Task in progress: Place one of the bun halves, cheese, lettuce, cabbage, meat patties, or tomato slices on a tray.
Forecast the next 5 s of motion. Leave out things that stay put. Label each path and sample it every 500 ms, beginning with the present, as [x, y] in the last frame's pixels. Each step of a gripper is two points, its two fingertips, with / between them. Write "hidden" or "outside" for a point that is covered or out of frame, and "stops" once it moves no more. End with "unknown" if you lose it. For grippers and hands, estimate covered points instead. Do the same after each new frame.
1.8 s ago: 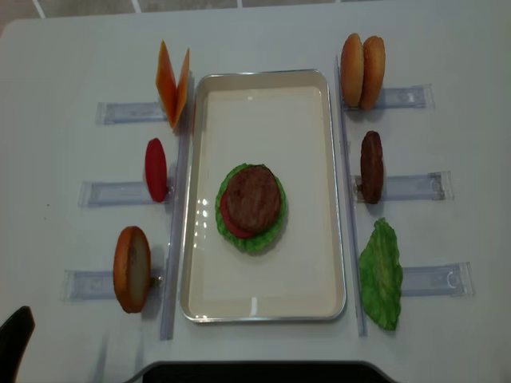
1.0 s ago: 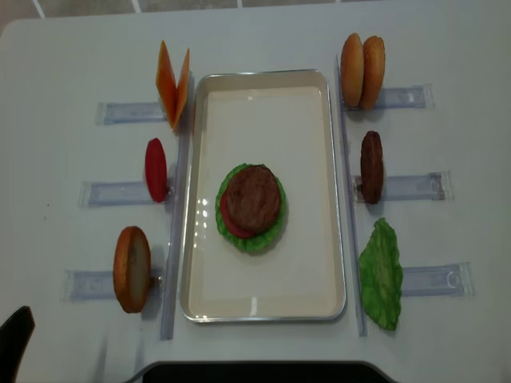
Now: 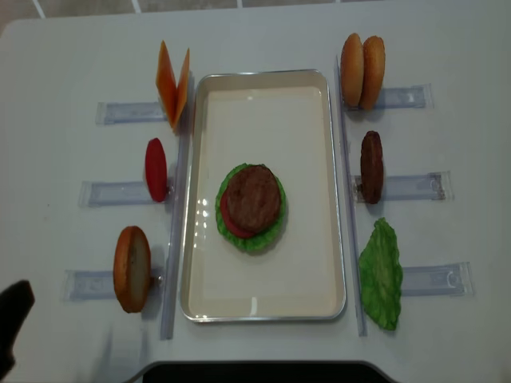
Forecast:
orange cheese slice: [182, 90] [182, 90] [182, 90] [182, 90] [182, 90] [183, 90] [187, 61] [190, 76] [183, 135] [228, 135] [257, 143]
black robot gripper: [0, 289]/[27, 282] [35, 119]/[70, 110] [120, 32]/[149, 27] [158, 48]/[186, 44] [177, 67]/[204, 64] [183, 84]/[198, 82] [186, 49]/[193, 48] [185, 60]/[192, 60] [177, 125]/[185, 125] [220, 127]/[228, 128] [250, 135]/[257, 136]

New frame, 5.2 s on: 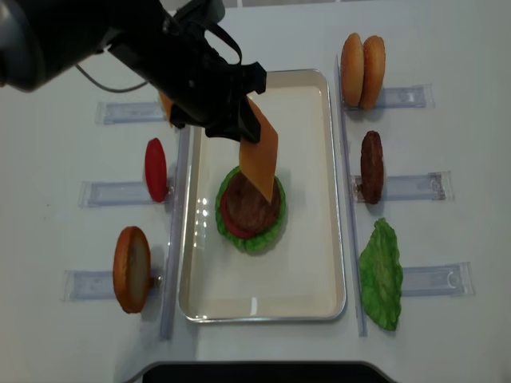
orange cheese slice: [259, 149] [259, 171] [258, 183] [252, 189] [245, 194] stops
black robot gripper: [252, 141]/[259, 142] [252, 162]/[259, 163] [250, 173]/[258, 174] [242, 181]/[251, 181] [212, 183]/[232, 181] [171, 148]/[208, 148] [113, 113]/[152, 111] [26, 117]/[64, 110] [5, 219]/[37, 208] [0, 268]/[26, 257] [0, 301]/[20, 292]

